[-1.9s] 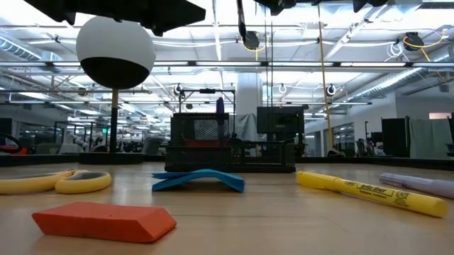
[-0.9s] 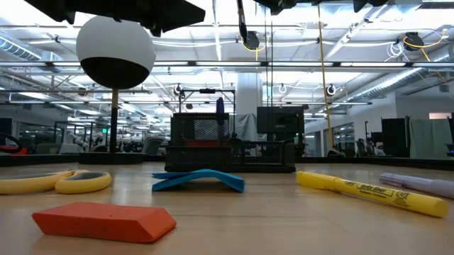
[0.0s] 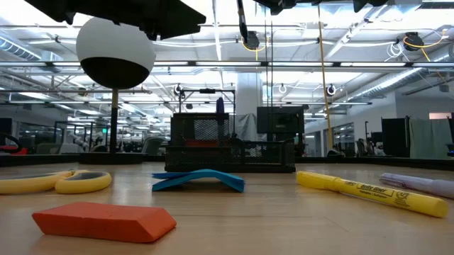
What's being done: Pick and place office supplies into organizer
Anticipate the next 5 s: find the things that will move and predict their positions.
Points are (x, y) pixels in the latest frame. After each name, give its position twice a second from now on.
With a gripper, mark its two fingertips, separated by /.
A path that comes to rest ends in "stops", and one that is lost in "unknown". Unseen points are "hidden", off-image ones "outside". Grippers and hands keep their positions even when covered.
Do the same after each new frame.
black pen: (240, 8) (240, 7) (241, 4) hidden hidden hidden hidden (266, 164) stops
robot's left gripper: (201, 28)/(207, 20) (201, 26)/(207, 13) (215, 17)/outside (238, 19)/(244, 2) (244, 17)/(249, 2) (246, 12)/outside (246, 12)/(249, 2) (248, 12)/(248, 11) (247, 22)/(248, 20) (233, 23)/(234, 16) (221, 37)/(219, 32)
robot's right gripper: outside outside outside outside outside outside outside outside (253, 10)/(253, 10) (262, 32)/(261, 32) (274, 50)/(271, 52)

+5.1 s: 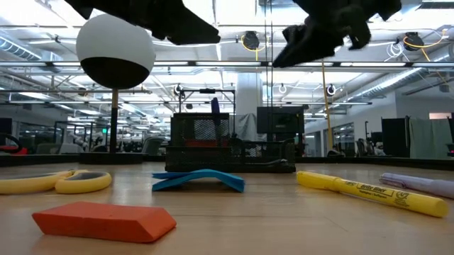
black pen: (266, 164) (266, 164) (266, 164) (266, 164) (266, 131) (265, 74) (253, 21) (247, 13) (245, 14) hidden hidden
robot's left gripper: (221, 37)/(218, 31) (221, 36)/(219, 30) (222, 34)/(220, 27) (222, 32)/(221, 25) (222, 32)/(221, 25) (222, 33)/(221, 26) (220, 35)/(222, 31) (227, 19)/(228, 11) (228, 27)/(232, 16) (238, 33)/(243, 22) (242, 25)/(246, 12)
robot's right gripper: (280, 61)/(275, 62) (300, 119)/(287, 112) (289, 129)/(277, 120) (283, 165)/(270, 155) (273, 162)/(271, 160) (255, 65)/(253, 63) outside outside outside outside outside

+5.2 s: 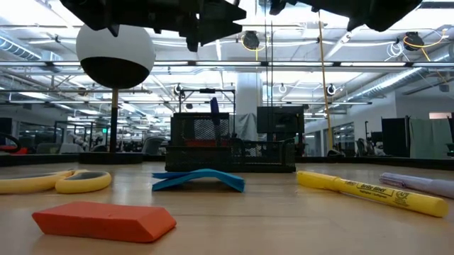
black pen: hidden hidden (230, 11) (225, 9) (224, 12) (229, 16) (233, 18) stops
robot's left gripper: (242, 26)/(246, 13) (244, 22)/(245, 19) (244, 21)/(244, 19) (234, 17)/(235, 13) (234, 23)/(235, 19) (240, 37)/(241, 33) (241, 33)/(242, 28) (242, 32)/(242, 27) (242, 31)/(243, 26) (242, 30)/(243, 25) (242, 30)/(243, 20)
robot's right gripper: outside outside outside outside (263, 15)/(262, 1) (256, 22)/(253, 6) (246, 18)/(243, 2) (240, 24)/(237, 9) (235, 31)/(232, 17) (234, 26)/(233, 23) (237, 26)/(237, 24)

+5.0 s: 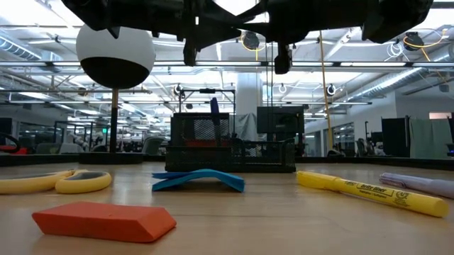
black pen: (233, 20) (236, 24) (238, 28) (241, 34) (243, 41) (236, 57) (223, 79) (218, 106) (211, 145) stops
blue pen: (217, 130) (217, 130) (217, 130) (217, 130) (217, 130) (217, 130) (217, 130) (212, 132) (203, 135) (201, 139) (201, 139)
robot's left gripper: (242, 30)/(243, 20) (240, 24)/(243, 4) (218, 8)/outside (197, 0)/outside outside outside outside outside outside outside outside
robot's right gripper: (237, 26)/(237, 24) (237, 25)/(237, 23) (240, 27)/(240, 25) (230, 43)/(230, 42) (237, 36)/(237, 36) (240, 50)/(240, 51) (225, 75)/(225, 75) (224, 78)/(225, 79) (225, 74)/(227, 78) (229, 59)/(231, 63) (255, 33)/(252, 35)

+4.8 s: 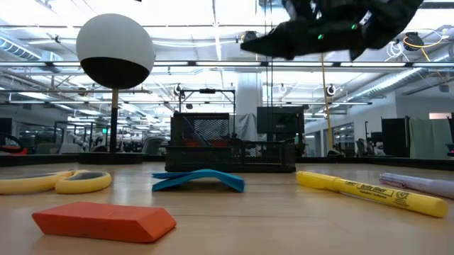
purple highlighter: (421, 185) (421, 185) (421, 185) (421, 185) (421, 185) (421, 185) (422, 183) (422, 181) (423, 178) (349, 134) (271, 85)
robot's right gripper: (243, 46)/(243, 48) (265, 27)/(261, 28) (277, 25)/(270, 25) (320, 40)/(306, 39) (358, 100)/(338, 99) (408, 144)/(381, 142) (401, 148)/(374, 146) (428, 192)/(399, 189) (412, 191)/(406, 190) (346, 128)/(342, 128) (282, 85)/(280, 84)

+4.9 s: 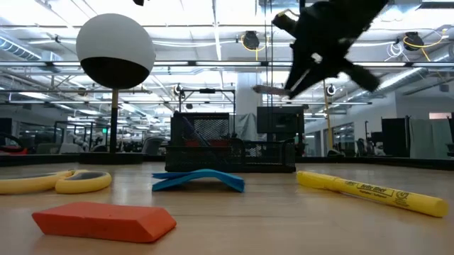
purple highlighter: (275, 91) (255, 60) (238, 33) (232, 21) (225, 14) (218, 17) (215, 19) (215, 12) (219, 16) hidden hidden
robot's left gripper: outside outside (205, 17)/outside (219, 33)/(222, 10) (224, 34)/(227, 10) (226, 24)/(227, 11) (226, 23)/(226, 19) (227, 15)/(227, 12) (225, 22)/(225, 20) outside (238, 3)/(238, 0)
robot's right gripper: (291, 93)/(289, 91) (265, 59)/(264, 58) (255, 35)/(255, 33) (252, 29)/(251, 27) (245, 17)/(244, 15) (234, 20)/(234, 18) (236, 21)/(235, 16) (247, 2)/outside outside outside outside

